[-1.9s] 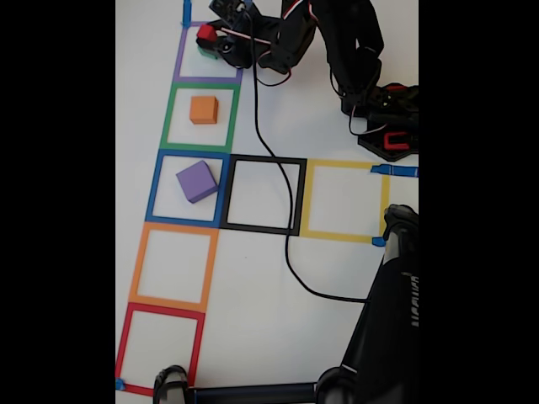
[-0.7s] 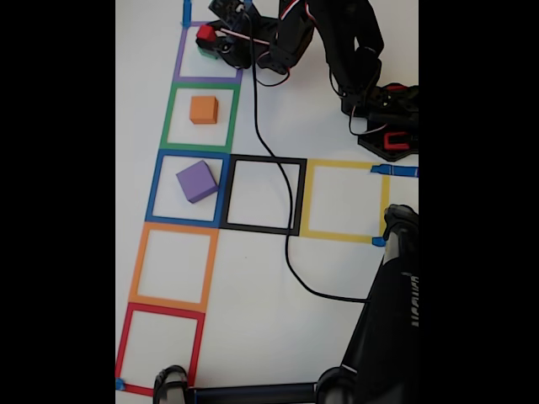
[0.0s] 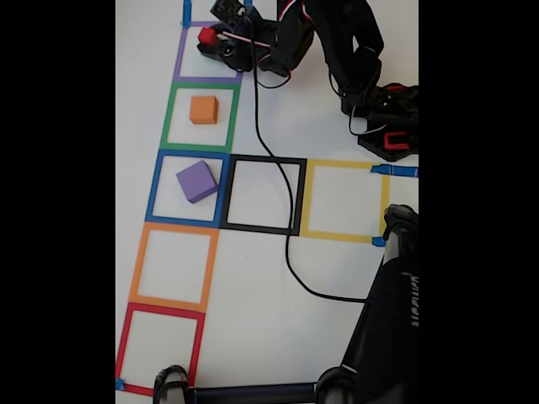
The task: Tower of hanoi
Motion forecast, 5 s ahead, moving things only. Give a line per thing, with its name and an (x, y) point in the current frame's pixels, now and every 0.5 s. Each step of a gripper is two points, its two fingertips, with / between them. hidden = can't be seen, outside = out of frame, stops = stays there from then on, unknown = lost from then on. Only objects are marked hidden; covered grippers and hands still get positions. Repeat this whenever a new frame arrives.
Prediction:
black robot gripper: (210, 29)/(199, 47) (207, 24)/(191, 52) (187, 3)/(171, 31) (171, 6)/(167, 18) (217, 36)/(220, 49) (254, 40)/(258, 54) (265, 45)/(269, 78) (253, 58)/(256, 106) (229, 69)/(229, 122) (214, 75)/(211, 131) (212, 76)/(208, 131)

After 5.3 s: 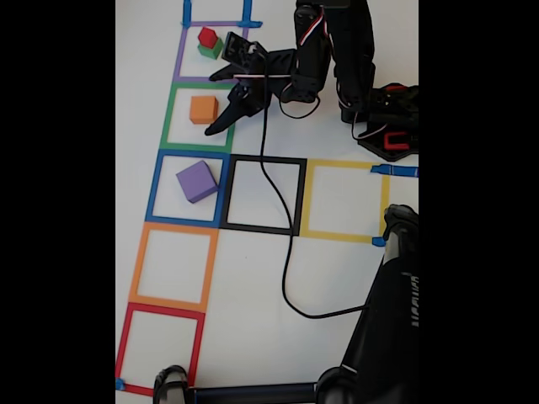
orange cube: (204, 109) (204, 109) (204, 109) (204, 109) (204, 109) (203, 107) (202, 106) (193, 98) (179, 85) (198, 89) (208, 127)
black robot gripper: (210, 79)/(206, 133) (203, 84)/(201, 138) (200, 87)/(198, 140) (205, 92)/(201, 141) (205, 93)/(200, 134) (205, 92)/(199, 129) (204, 91)/(199, 123) (195, 84)/(190, 115) (181, 73)/(180, 104) (201, 78)/(206, 111) (209, 114)/(215, 146)

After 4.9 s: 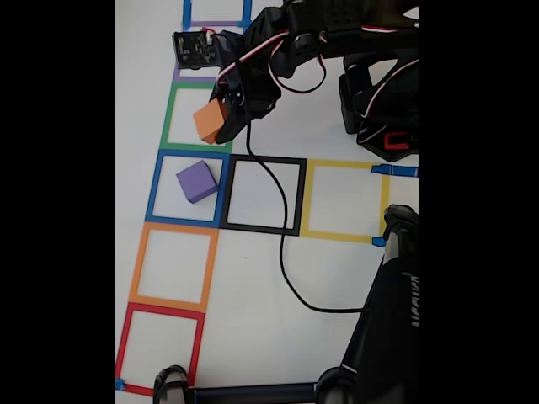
orange cube: (211, 121) (198, 150) (195, 169) stops
black robot gripper: (211, 109)/(218, 141) (197, 135)/(203, 167) (191, 155)/(199, 185) (188, 157)/(195, 189) (187, 155)/(196, 190) (184, 154)/(196, 197) (191, 114)/(199, 148) (199, 64)/(204, 84) outside (208, 0)/(200, 26) (201, 1)/(190, 37)

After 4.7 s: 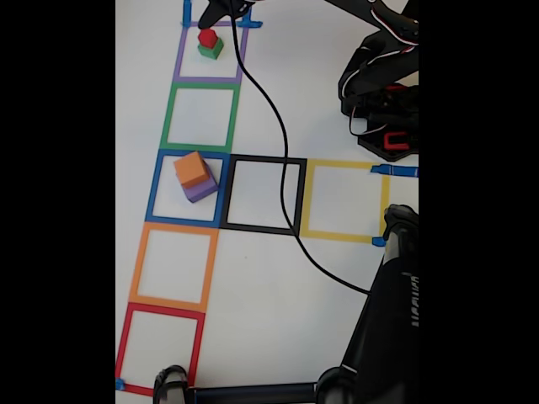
red cube: (207, 37) (207, 37) (207, 37) (207, 37) (207, 37) (207, 37) (207, 37) (209, 34) (207, 35) (197, 30) (192, 27)
black robot gripper: (208, 0)/(200, 26) (197, 2)/(184, 44) (201, 8)/(185, 49) (205, 15)/(186, 54) (209, 19)/(189, 57) (212, 20)/(193, 55) (211, 23)/(195, 50) (211, 24)/(200, 41) (210, 26)/(199, 43) (199, 21)/(189, 38) (193, 19)/(185, 36)

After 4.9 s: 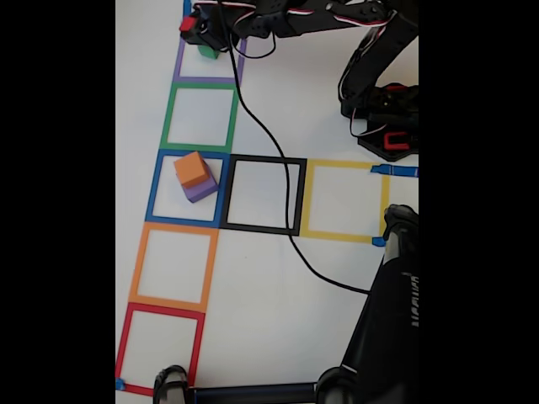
red cube: (190, 25) (202, 33) (215, 41) (215, 61) (207, 91) (204, 106) stops
black robot gripper: (190, 18)/(182, 35) (202, 26)/(197, 43) (213, 35)/(212, 52) (213, 55)/(212, 72) (203, 82)/(201, 101) (201, 97)/(197, 115) (200, 98)/(197, 119) (191, 89)/(187, 112) (191, 71)/(189, 83) (216, 29)/(217, 40) outside

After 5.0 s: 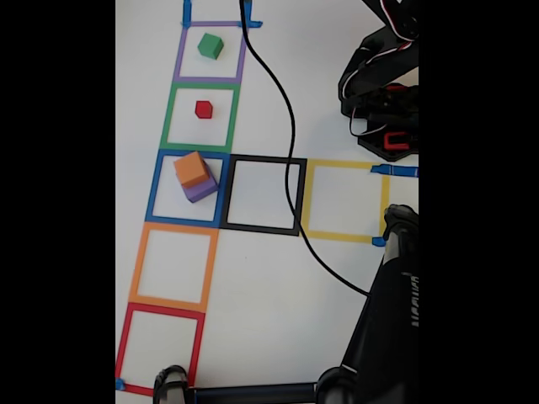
green cube: (211, 46) (211, 46) (211, 46) (211, 46) (211, 46) (211, 46) (211, 46) (211, 46) (211, 46) (209, 47) (195, 31)
black robot gripper: outside (232, 10)/(233, 26) (227, 11)/(219, 33) (222, 10)/(203, 46) (220, 9)/(199, 45) (218, 19)/(198, 54) (217, 25)/(198, 57) (215, 29)/(199, 56) (214, 33)/(202, 54) (213, 34)/(201, 55) (198, 20)/(187, 41)

